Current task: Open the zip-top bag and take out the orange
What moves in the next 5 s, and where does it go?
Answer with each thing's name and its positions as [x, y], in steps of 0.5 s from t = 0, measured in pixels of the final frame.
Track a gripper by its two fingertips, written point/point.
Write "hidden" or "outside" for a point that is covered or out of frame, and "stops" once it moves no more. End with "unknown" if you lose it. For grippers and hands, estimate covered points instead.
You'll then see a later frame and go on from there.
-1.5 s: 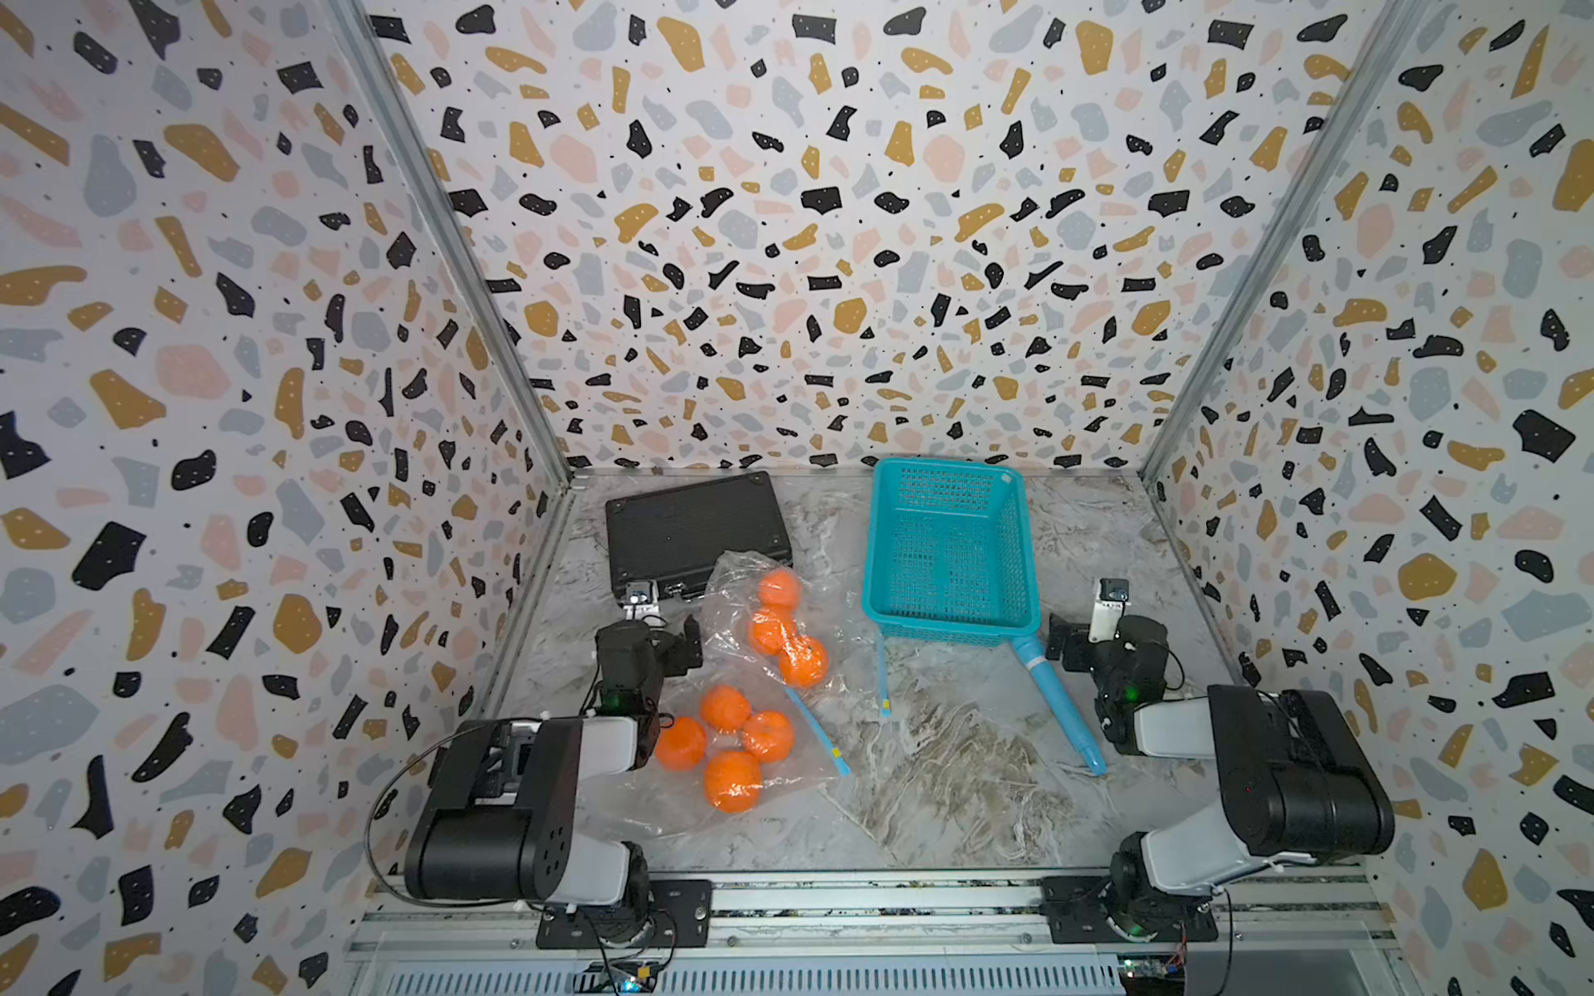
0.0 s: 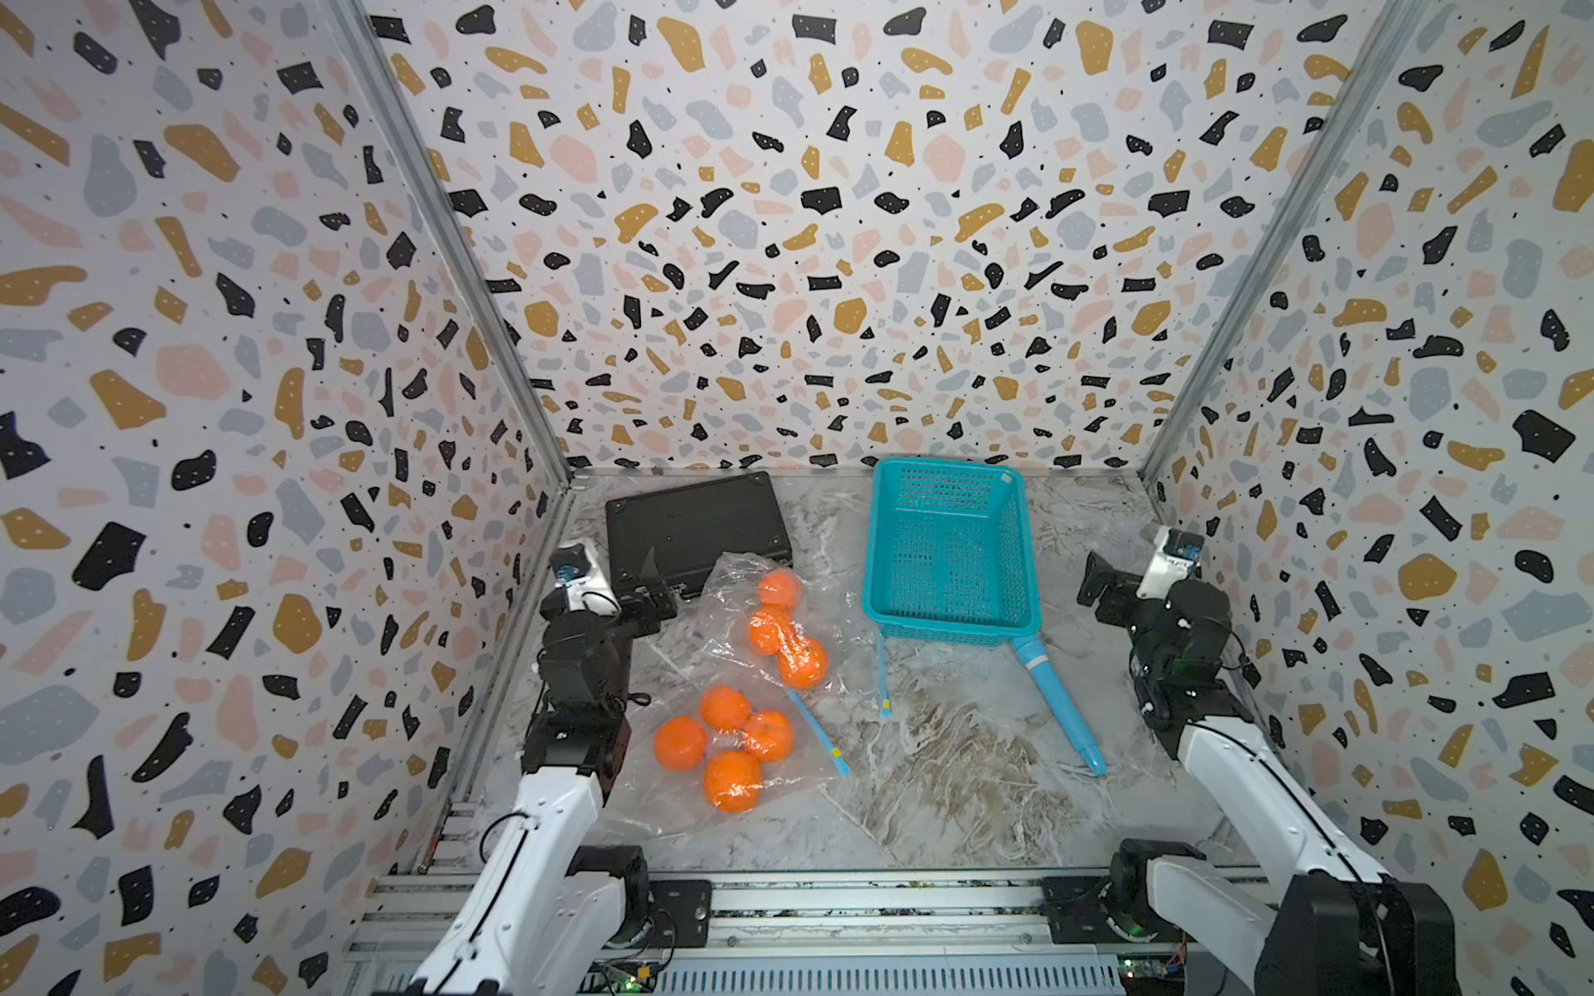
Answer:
teal plastic basket: [951, 548] [949, 552] [946, 556] [944, 560] [961, 613] [966, 642] stops
robot's left gripper: [580, 572]/[652, 555] [781, 541]/[825, 534] [865, 555]/[895, 552] [866, 591]/[879, 590] [876, 652]/[891, 653] [872, 682]/[914, 688] [805, 711]/[858, 712] [810, 817]/[855, 797] [794, 781]/[820, 751] [808, 779]/[825, 757] [824, 755]/[825, 754]
robot's right gripper: [1094, 556]/[1159, 571] [1042, 539]/[1083, 555] [1015, 570]/[1039, 577] [1008, 591]/[1020, 594] [1029, 649]/[1044, 652] [1028, 674]/[1061, 679] [1028, 653]/[1065, 655] [908, 673]/[940, 654] stops

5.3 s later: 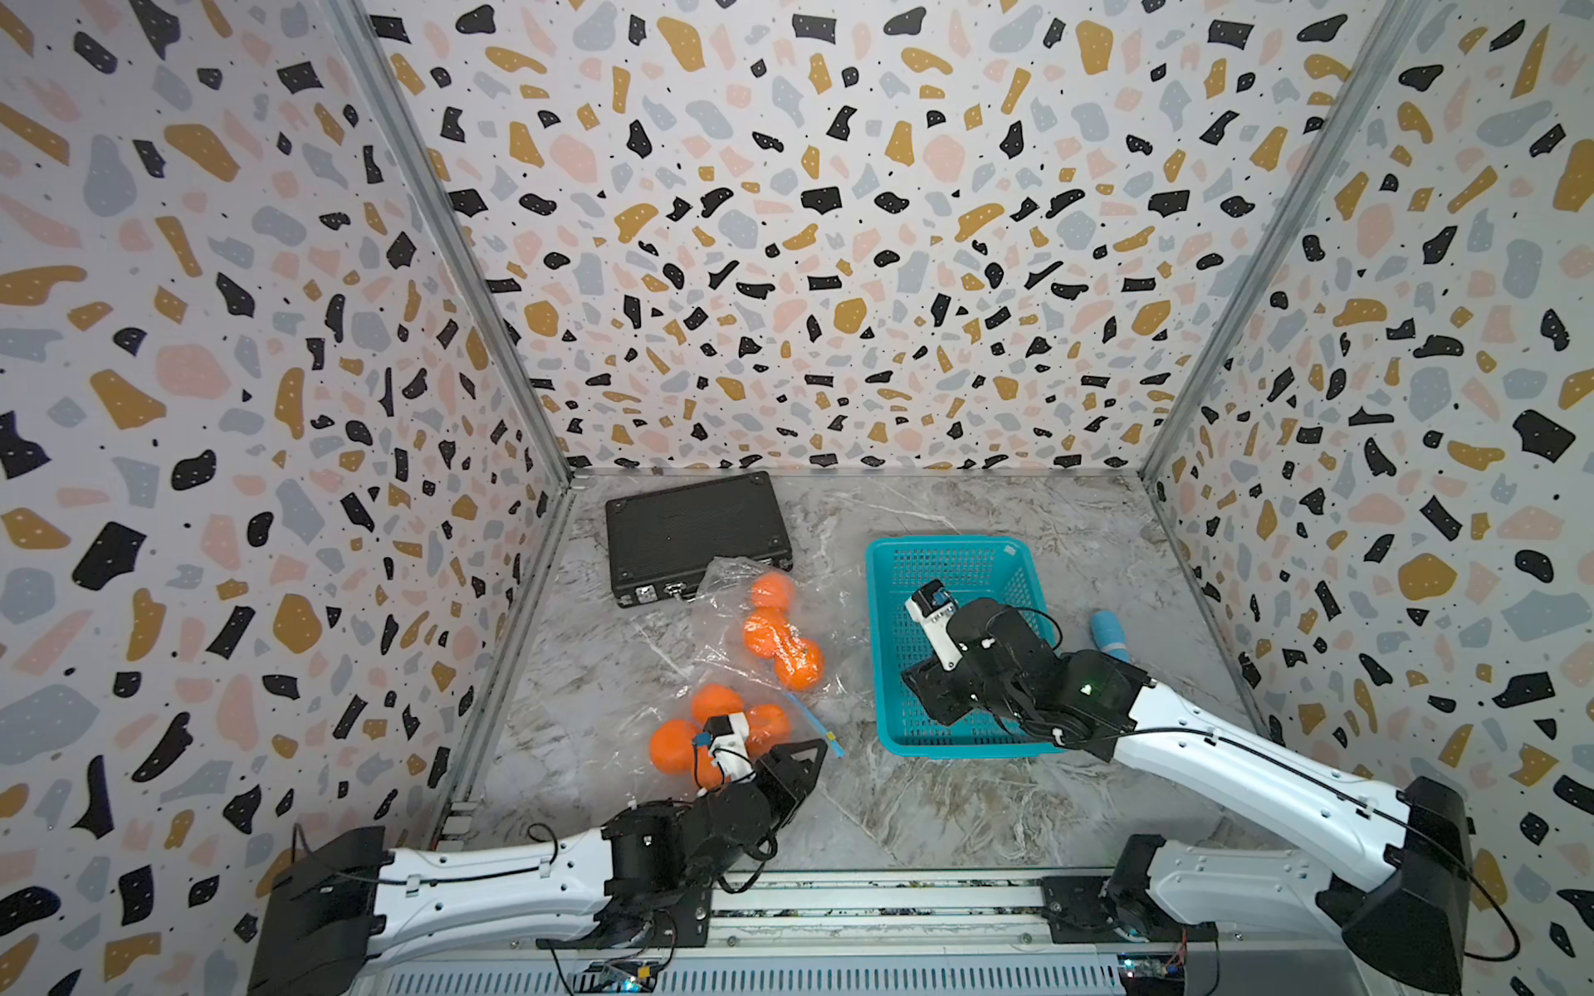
robot's right gripper: [905, 674]/[936, 655] [907, 679]/[937, 659] [861, 720]/[876, 676] [816, 756]/[809, 714] [808, 757]/[800, 717] [813, 764]/[805, 724] [804, 748]/[800, 715] [803, 739]/[801, 718] [806, 738]/[805, 730] stops

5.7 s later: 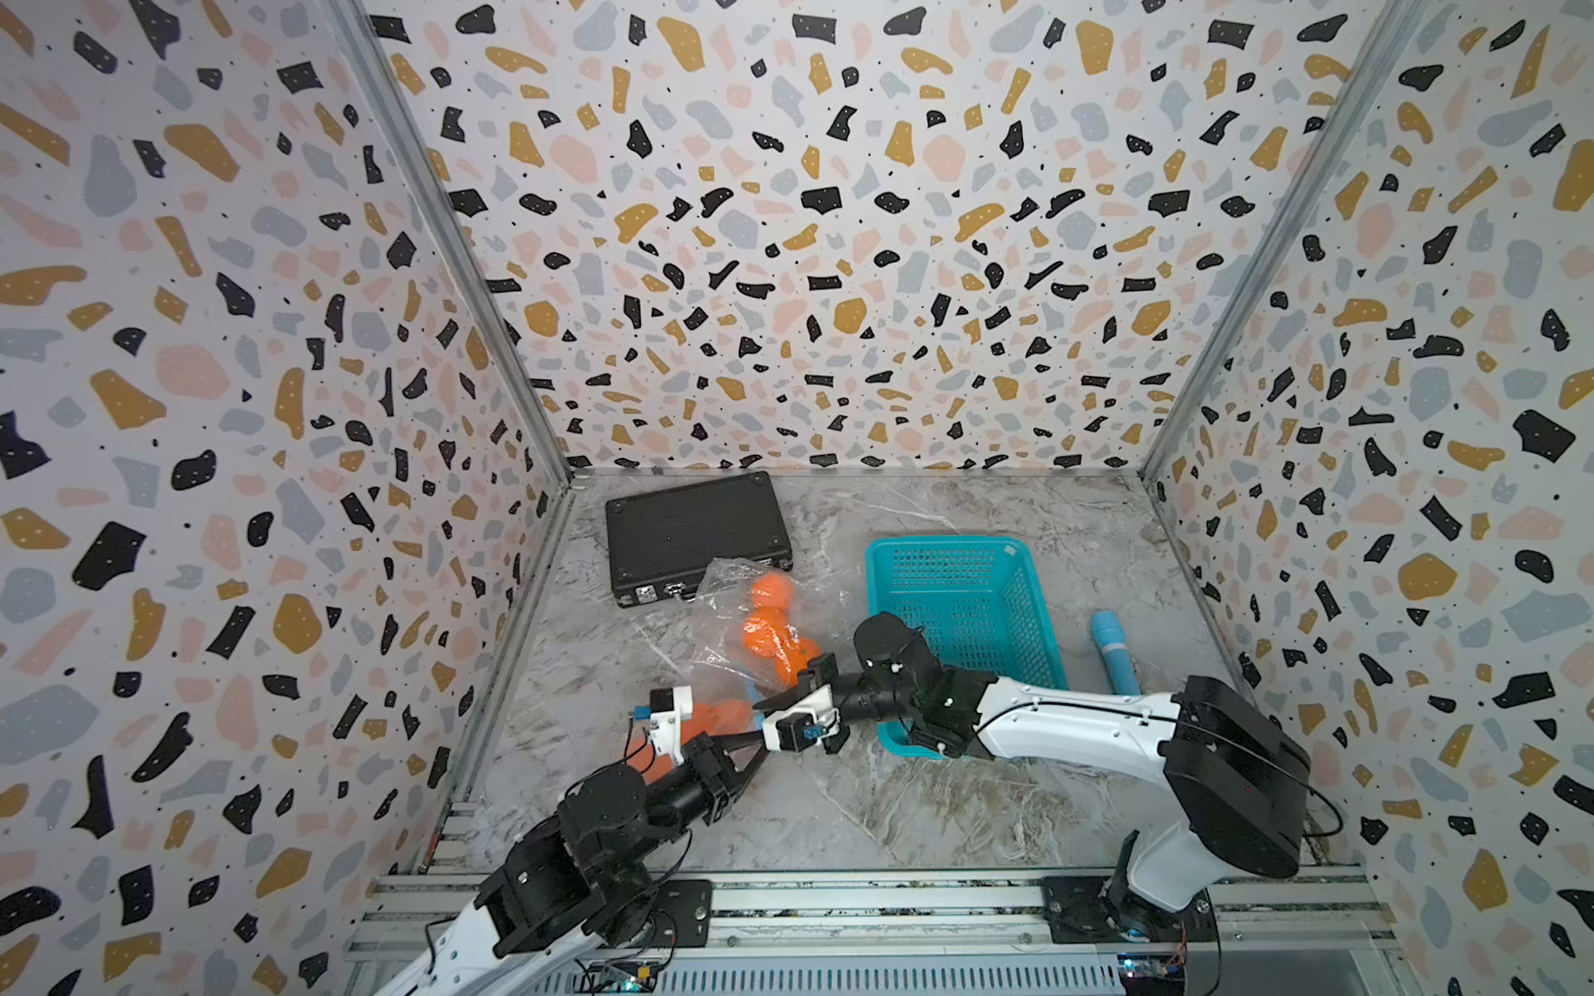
robot's left gripper: [777, 739]/[778, 737] [775, 760]/[776, 758] [770, 752]/[780, 725] [786, 730]/[787, 729] [768, 738]/[768, 736] [744, 738]/[744, 737] [730, 726]/[730, 726] [752, 745]/[767, 710] [776, 731]/[782, 714] [767, 729]/[767, 728] [771, 734]/[771, 732]
robot's right gripper: [760, 707]/[759, 700] [768, 668]/[767, 661] [774, 732]/[773, 724] [779, 721]/[779, 713] [766, 727]/[765, 719] [741, 720]/[740, 712] [772, 677]/[771, 670] [770, 709]/[770, 701] [775, 727]/[775, 719] stops

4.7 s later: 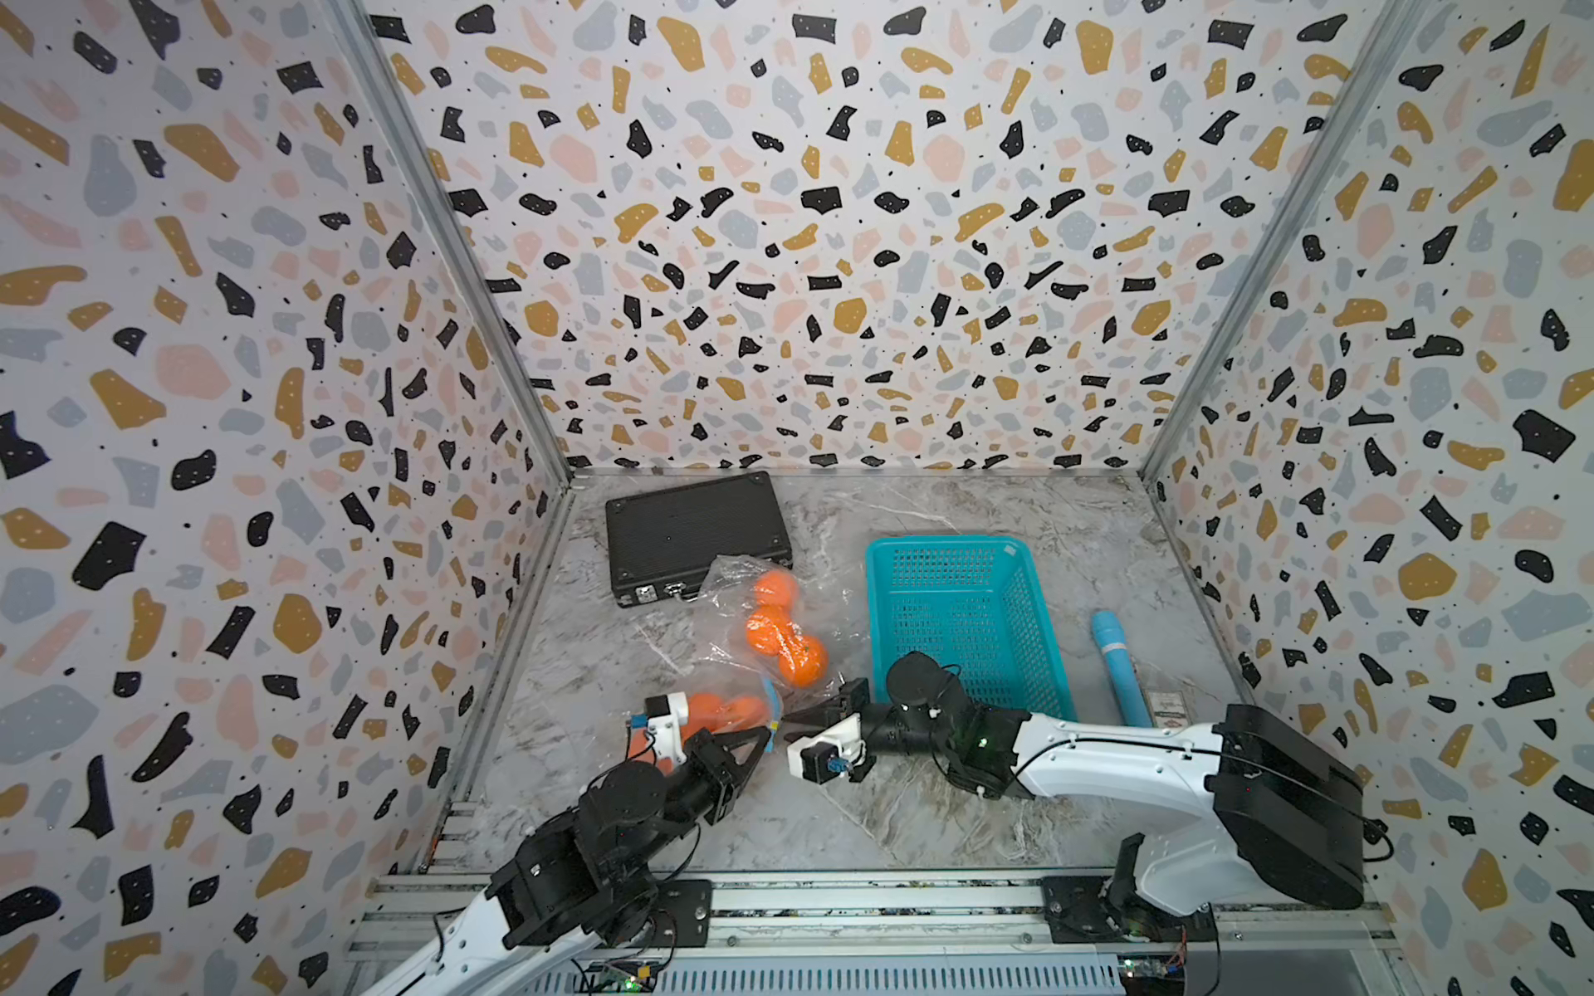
clear zip-top bag of four oranges: [707, 727] [707, 727] [704, 728] [693, 727] [694, 718] [725, 698] [751, 701] [760, 711] [755, 707] [737, 705] [732, 708]
robot's left gripper: [768, 732]/[769, 731] [771, 734]/[772, 732] [768, 732]/[769, 731] [731, 724]/[732, 723] [733, 732]/[734, 731] [741, 739]/[742, 739] [739, 746]/[746, 742] [797, 770]/[826, 733] [783, 740]/[793, 724] [729, 754]/[746, 724] [774, 792]/[790, 745]
robot's right gripper: [786, 736]/[784, 718] [777, 736]/[775, 719] [770, 726]/[769, 720] [735, 709]/[733, 702] [759, 682]/[758, 676] [784, 619]/[784, 613] [798, 601]/[799, 596] [792, 635]/[793, 629] stops

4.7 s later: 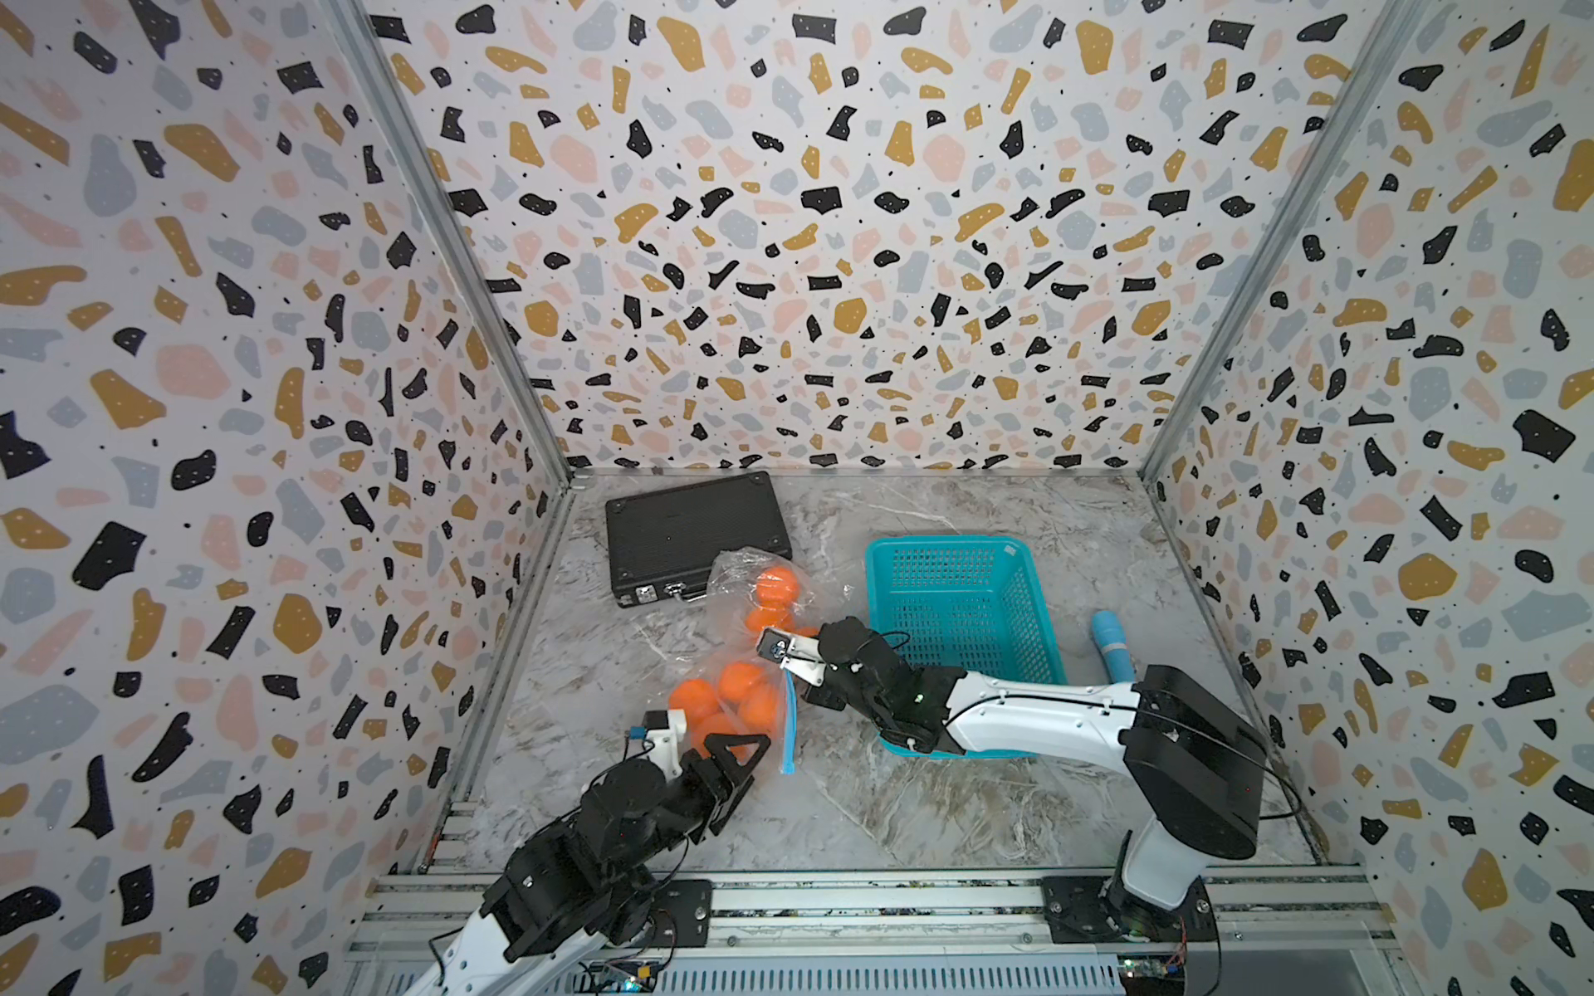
robot's left gripper: [752, 776]/[769, 740] [783, 773]/[794, 725] [783, 737]/[783, 735] [779, 740]/[780, 739] [771, 737]/[772, 736] [715, 718]/[750, 713] [749, 690]/[800, 697] [759, 685]/[812, 694] [767, 695]/[799, 699] [789, 698]/[792, 698] [783, 687]/[785, 687]

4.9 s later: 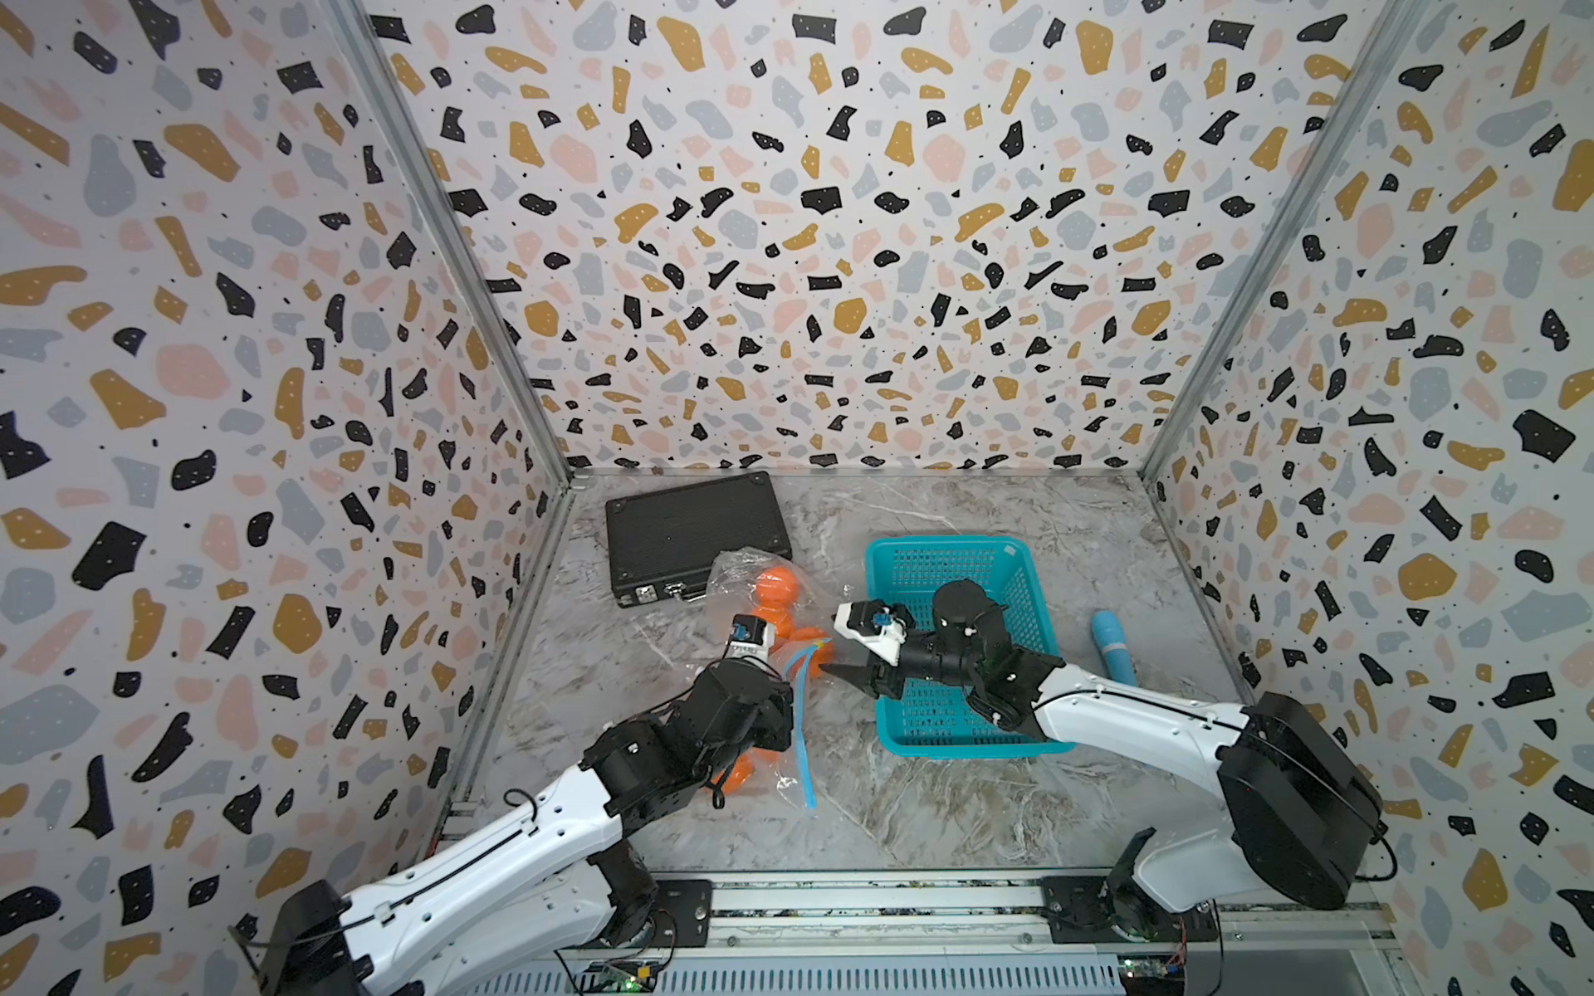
robot's left gripper: [786, 687]/[788, 688] [774, 689]/[777, 689] [763, 684]/[766, 684] [772, 681]/[775, 682] [734, 689]/[737, 689] [774, 704]/[777, 704] [777, 701]/[780, 701] [706, 708]/[766, 701] [707, 722]/[734, 716] [715, 706]/[728, 703] [725, 702]/[736, 699]
robot's right gripper: [821, 664]/[834, 619] [783, 660]/[811, 628] [803, 666]/[836, 632] [783, 681]/[827, 643] [800, 665]/[844, 627] [804, 685]/[829, 653] [778, 720]/[797, 694] [768, 743]/[798, 704] stops

